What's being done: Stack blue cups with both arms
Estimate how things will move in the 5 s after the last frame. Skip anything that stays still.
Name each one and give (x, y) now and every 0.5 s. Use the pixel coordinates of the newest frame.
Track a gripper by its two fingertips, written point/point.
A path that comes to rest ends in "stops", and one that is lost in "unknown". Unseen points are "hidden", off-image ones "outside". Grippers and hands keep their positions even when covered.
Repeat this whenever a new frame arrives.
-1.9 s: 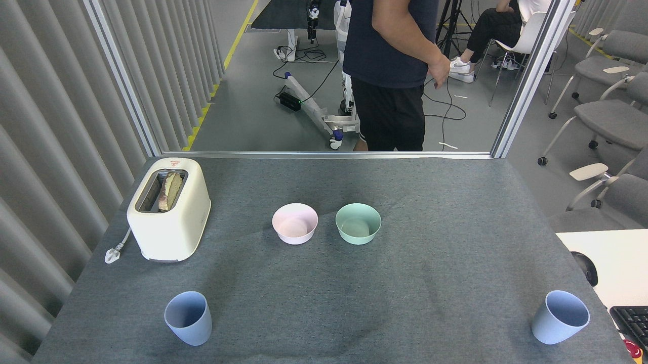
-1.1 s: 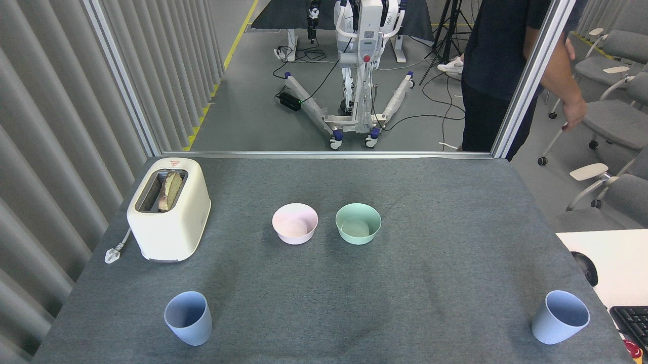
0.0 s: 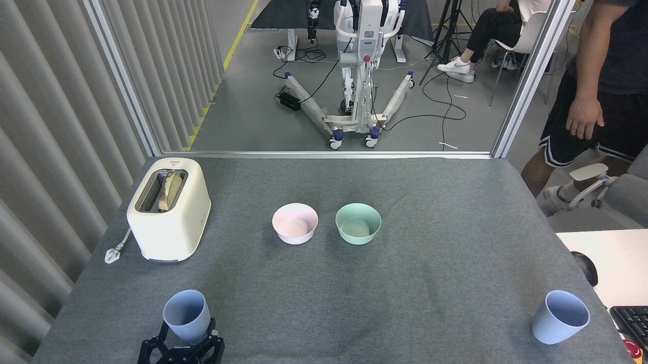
blue cup: (187, 316) (185, 314) (259, 307) (317, 310) (329, 314) (327, 322) stops
robot's left gripper: (166, 319)/(209, 317) (173, 313)/(197, 312) (233, 298)/(257, 304) (321, 300)/(344, 313) (313, 304)/(347, 321) (307, 309)/(345, 328) (284, 337)/(324, 352) (212, 363)/outside stops
robot's right gripper: outside outside outside outside outside outside outside outside (561, 357)/(514, 346) (570, 343)/(524, 332) (577, 337)/(531, 324)

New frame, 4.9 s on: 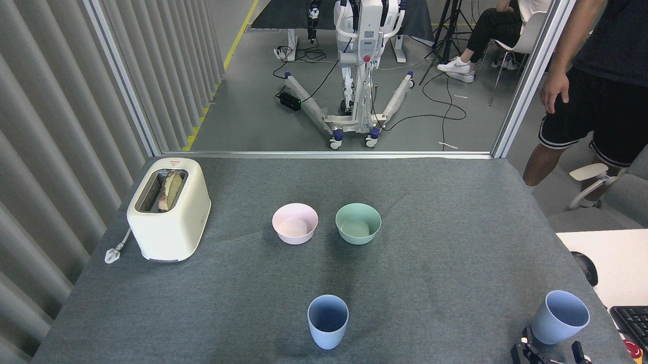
blue cup: (559, 317) (559, 317) (559, 316) (564, 307) (534, 269) (366, 252) (313, 282) (315, 288) (327, 291) (334, 291) (332, 294)
robot's right gripper: (577, 341)/(531, 329) (578, 329)/(532, 317) (576, 327)/(536, 317) (576, 318)/(545, 310) (541, 273)/(512, 271) (383, 252)/(356, 261) (330, 280)/(301, 295) (334, 290)/(304, 305) (343, 292)/(313, 306) stops

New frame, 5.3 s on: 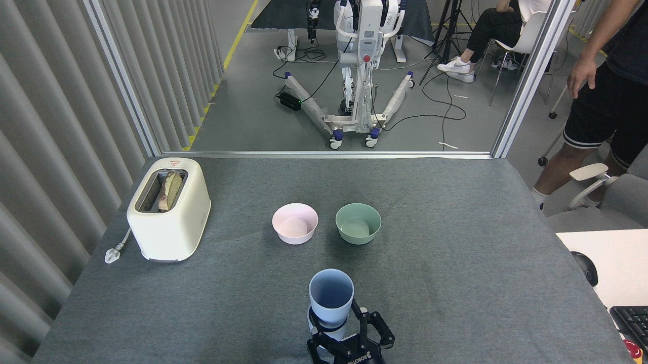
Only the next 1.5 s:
robot's right gripper: (355, 300)/(314, 317) (354, 300)/(312, 318) (373, 274)/(329, 285) (476, 340)/(432, 339)

